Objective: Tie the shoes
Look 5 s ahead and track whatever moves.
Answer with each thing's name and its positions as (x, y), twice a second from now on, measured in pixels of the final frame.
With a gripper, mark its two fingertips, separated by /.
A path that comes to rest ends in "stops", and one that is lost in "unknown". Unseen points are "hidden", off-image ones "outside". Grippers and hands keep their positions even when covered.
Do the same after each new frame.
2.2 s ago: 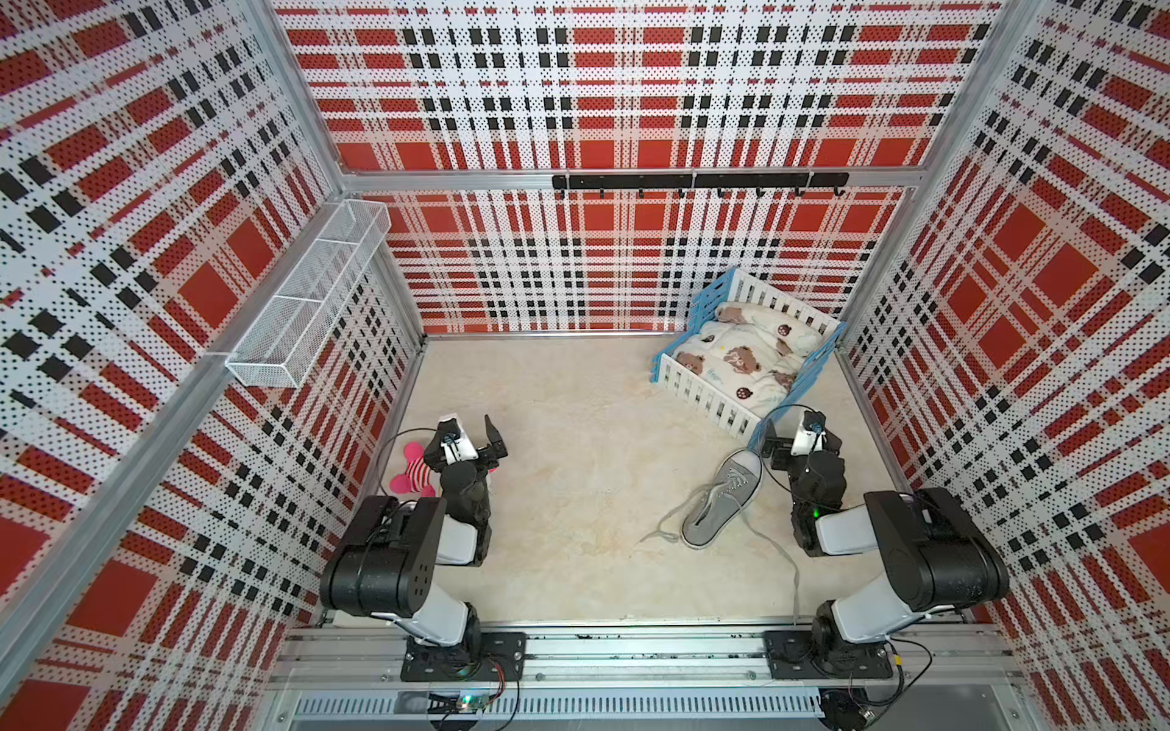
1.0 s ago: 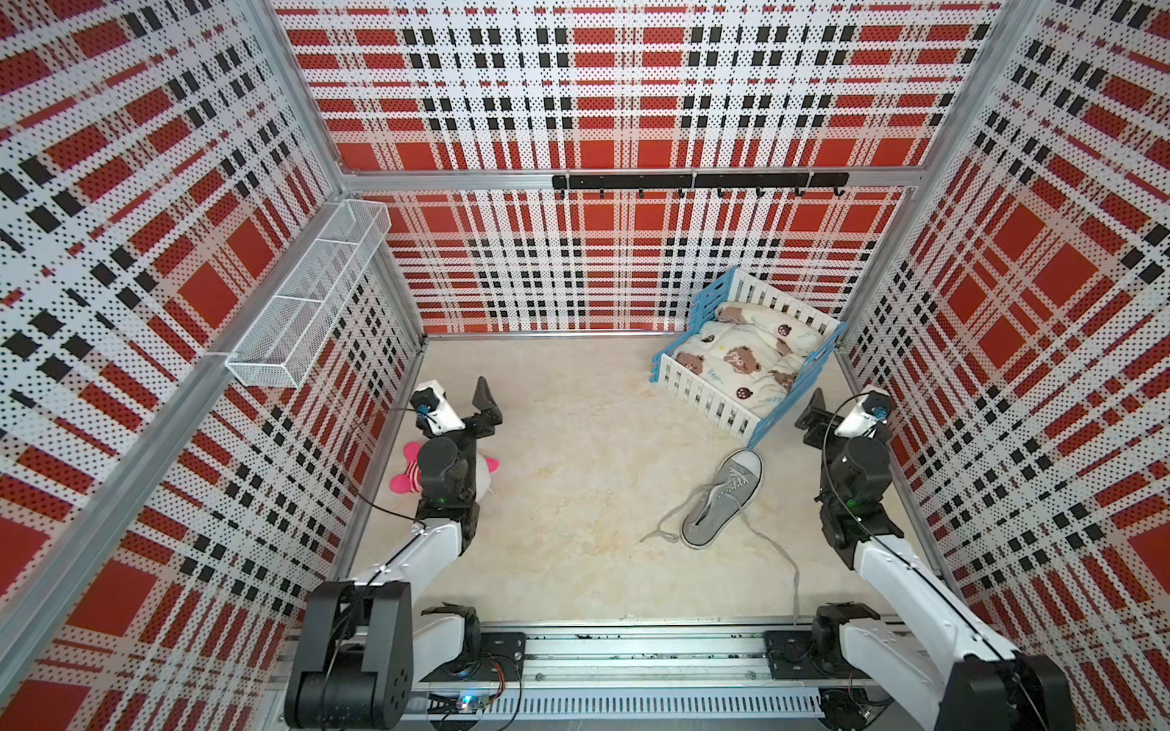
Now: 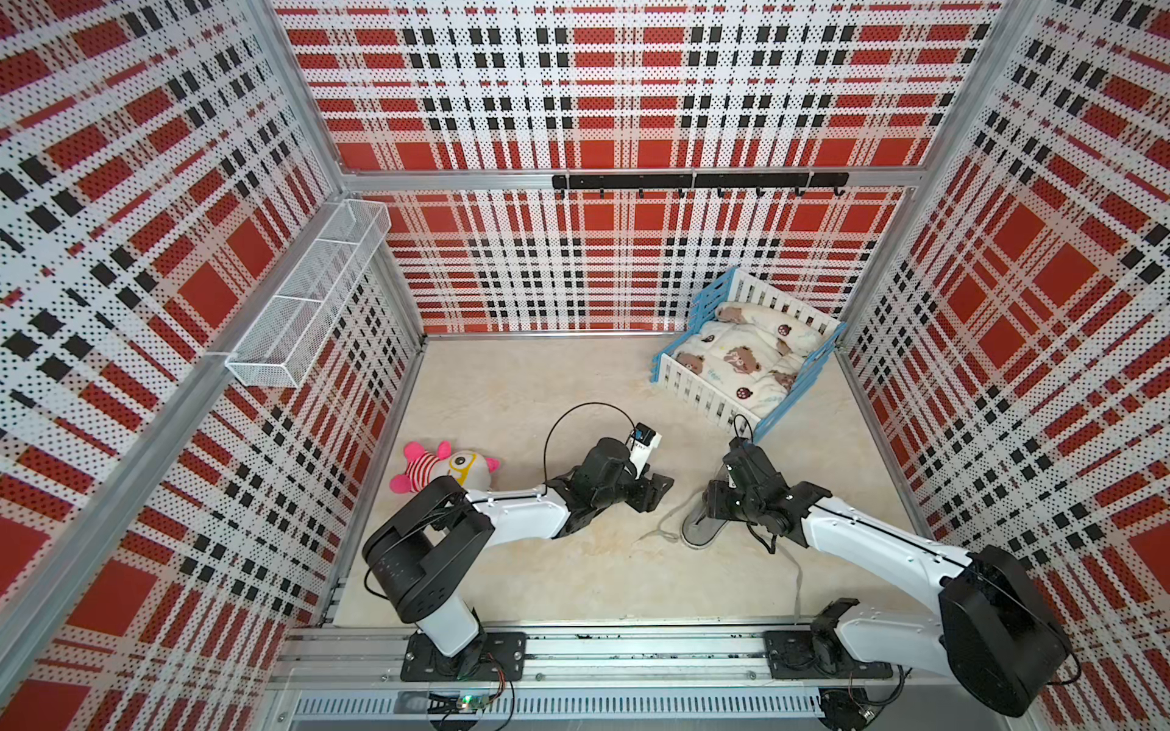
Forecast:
grey lace-up sneaker: (722, 499) (716, 496) (710, 492) (691, 484) (669, 474) (651, 466) (651, 466) (647, 467) (633, 471) stops
robot's left gripper: (649, 468)/(673, 484) (646, 468)/(670, 483) (608, 459)/(632, 466) (588, 457)/(613, 461) (615, 499)/(638, 511) (611, 513)/(634, 529) (623, 523)/(624, 524) (565, 461)/(566, 461) (509, 430)/(510, 430) (521, 436)/(521, 436) (527, 437)/(527, 437)
robot's right gripper: (704, 497)/(729, 500) (709, 503)/(735, 508) (706, 505)/(712, 506) (658, 483)/(662, 482) (653, 470)/(657, 469) (653, 470)/(657, 469) (653, 470)/(657, 469) (650, 470)/(654, 469) (630, 469)/(652, 463) (686, 499)/(716, 493) (705, 521)/(721, 518)

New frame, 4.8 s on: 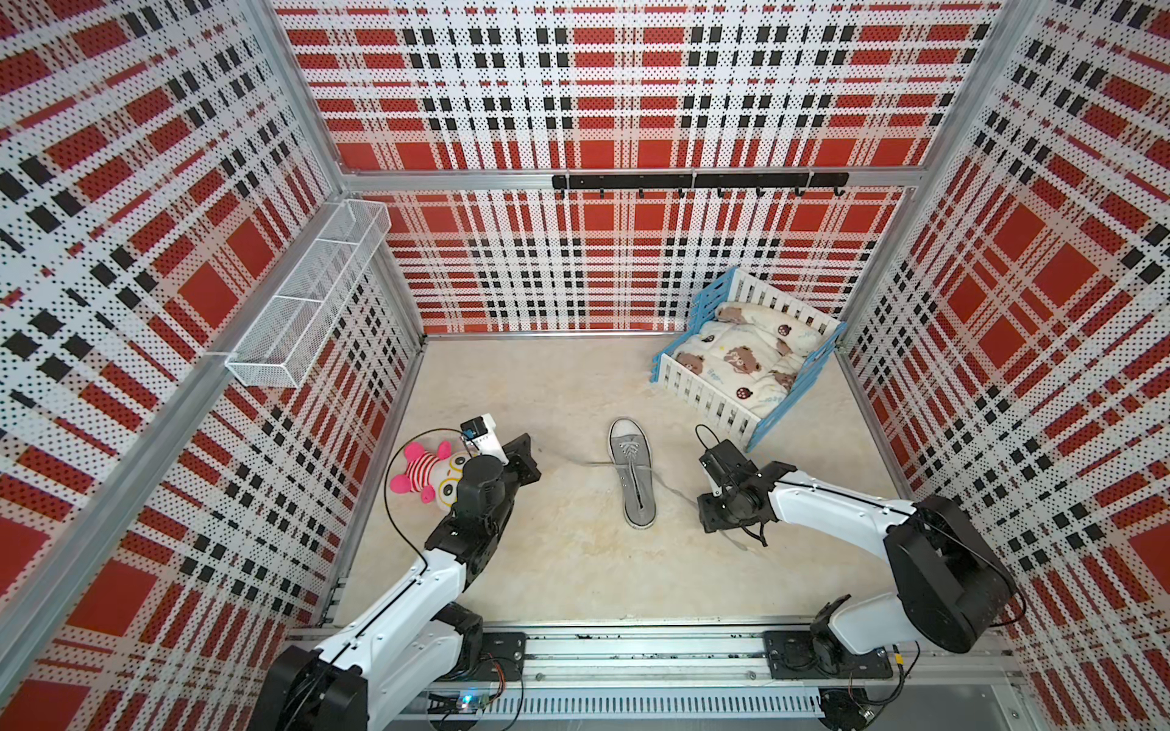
robot's left gripper: (526, 438)/(527, 437) (528, 437)/(529, 437) (530, 436)/(531, 436) (530, 436)/(531, 436) (539, 444)/(540, 444) (558, 455)/(558, 455) (560, 444)/(560, 444) (566, 418)/(567, 417) (614, 377)/(615, 377) (639, 379)/(670, 384) (600, 409)/(629, 414)
robot's right gripper: (702, 519)/(725, 516) (716, 510)/(718, 510) (679, 471)/(680, 472) (644, 436)/(645, 437) (619, 407)/(619, 408) (615, 417)/(616, 418) (606, 431)/(609, 434) (608, 433)/(626, 439) (660, 425)/(679, 431) (669, 437)/(689, 440) (647, 440)/(664, 438)

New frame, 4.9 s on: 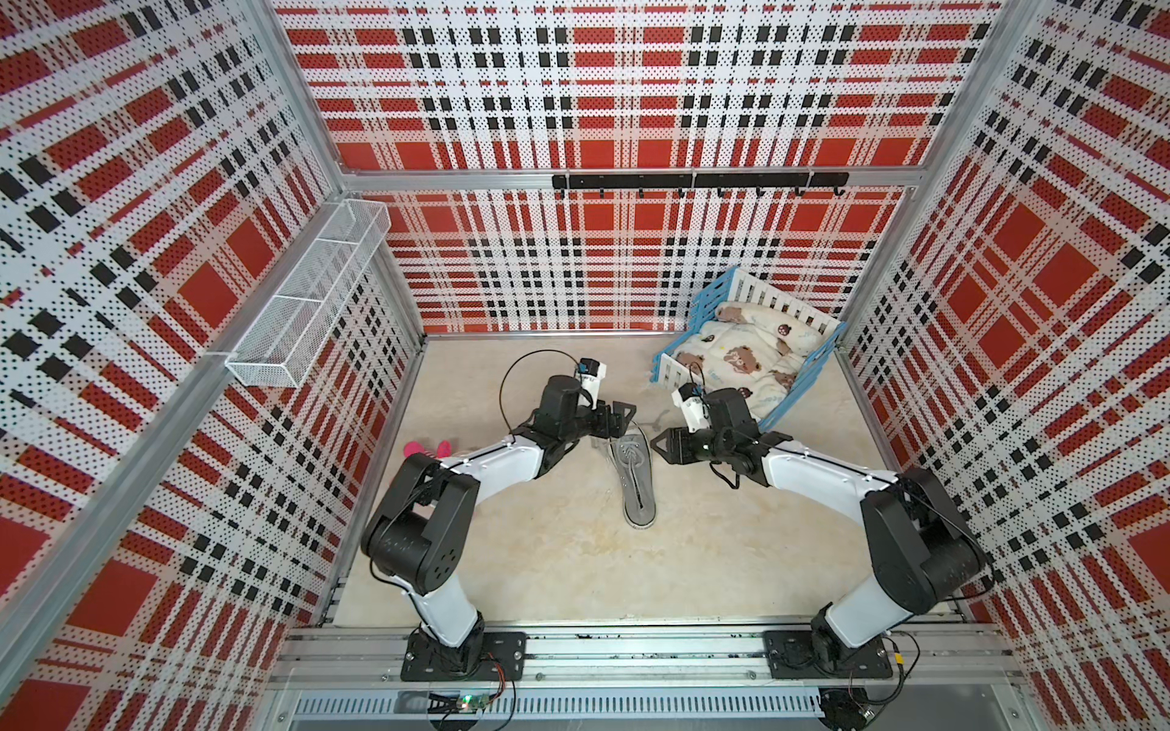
robot's left gripper: (605, 405)/(635, 411) (598, 427)/(624, 433) (600, 433)/(624, 444) (610, 433)/(627, 445) (623, 432)/(633, 441) (623, 435)/(633, 444) (619, 434)/(631, 446) (626, 440)/(631, 445) (629, 442)/(630, 442) stops
robot's right gripper: (652, 443)/(670, 441) (629, 447)/(641, 443) (630, 446)/(631, 445) (632, 446)/(633, 445) (634, 435)/(636, 435) (637, 434)/(638, 433) (638, 433)/(639, 433) (637, 433)/(638, 433) (644, 430)/(645, 429) (656, 431)/(660, 430) (646, 447)/(657, 438)

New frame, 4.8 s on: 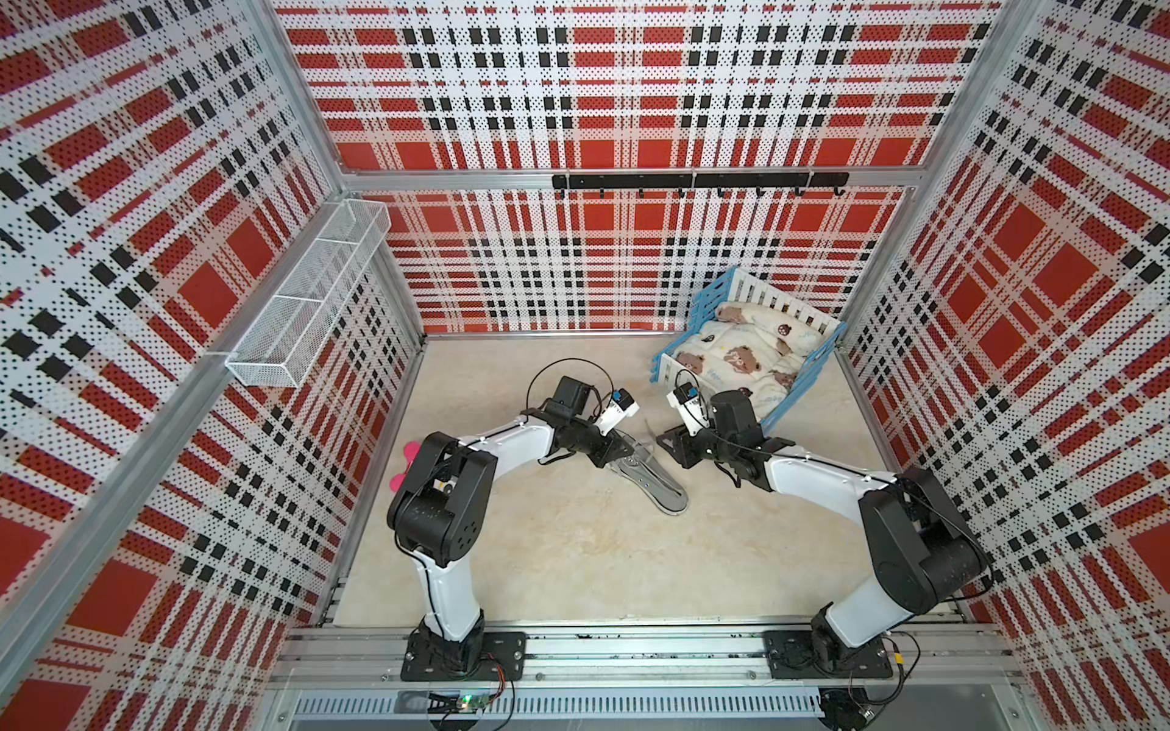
robot's right gripper: (656, 441)/(665, 436) (640, 450)/(650, 439) (637, 451)/(646, 440) (634, 449)/(642, 440) (639, 455)/(646, 446) (634, 449)/(641, 440) (634, 450)/(641, 441) (636, 443)/(637, 442) (633, 450)/(634, 449) (638, 451)/(639, 450) (643, 447)/(648, 442)

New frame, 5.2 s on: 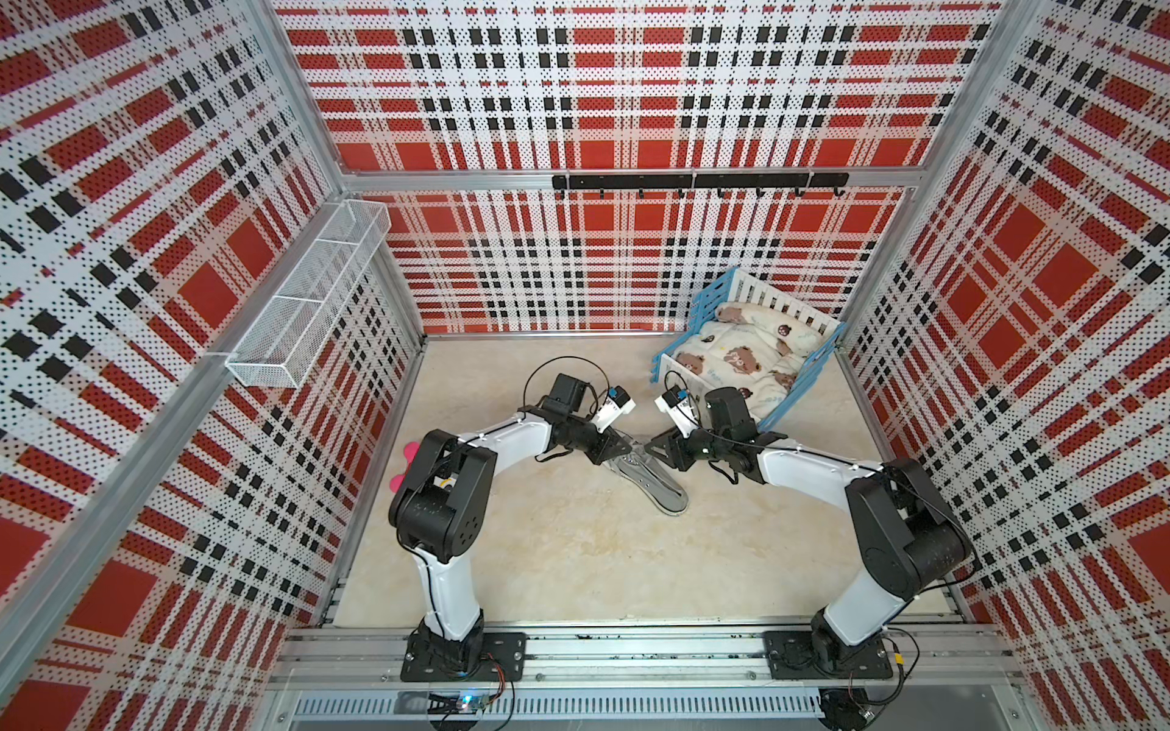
robot's right gripper: (646, 448)/(654, 442) (643, 455)/(651, 448) (642, 452)/(645, 449) (640, 445)/(642, 444) (660, 441)/(661, 441) (673, 431)/(680, 431) (659, 438)/(669, 436) (651, 440)/(660, 438) (654, 440)/(655, 440) (652, 438)/(653, 438) (679, 437)/(680, 436)

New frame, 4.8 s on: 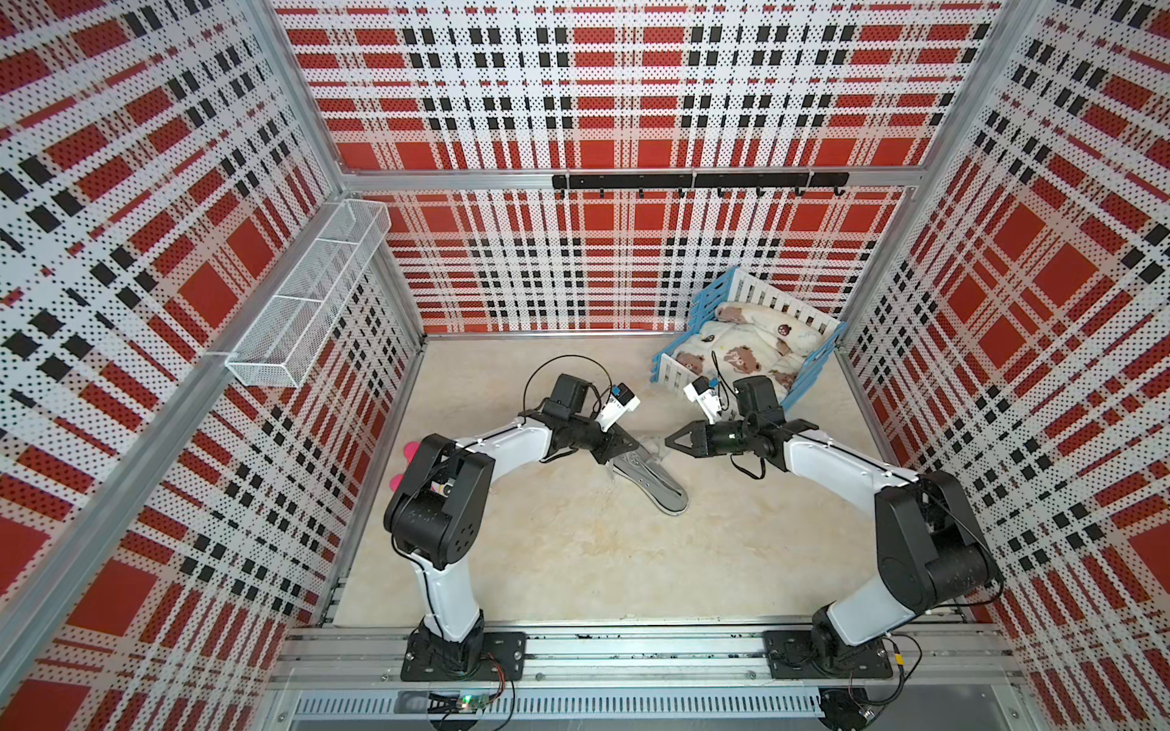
robot's left gripper: (635, 445)/(635, 445) (631, 445)/(632, 446) (629, 446)/(629, 446) (629, 446)/(629, 446) (629, 446)/(629, 446) (630, 447)/(631, 447) (634, 449)/(635, 450) (613, 446)/(632, 461) (592, 457)/(612, 467) (606, 470)/(613, 473) (589, 460)/(590, 460)
robot's right gripper: (668, 442)/(669, 442) (685, 431)/(695, 429) (669, 447)/(686, 443) (662, 459)/(678, 454) (666, 452)/(668, 451) (692, 439)/(694, 438) (695, 439)/(697, 439) (693, 438)/(695, 438) (691, 438)/(693, 438) (691, 438)/(693, 438) (716, 428)/(718, 428)

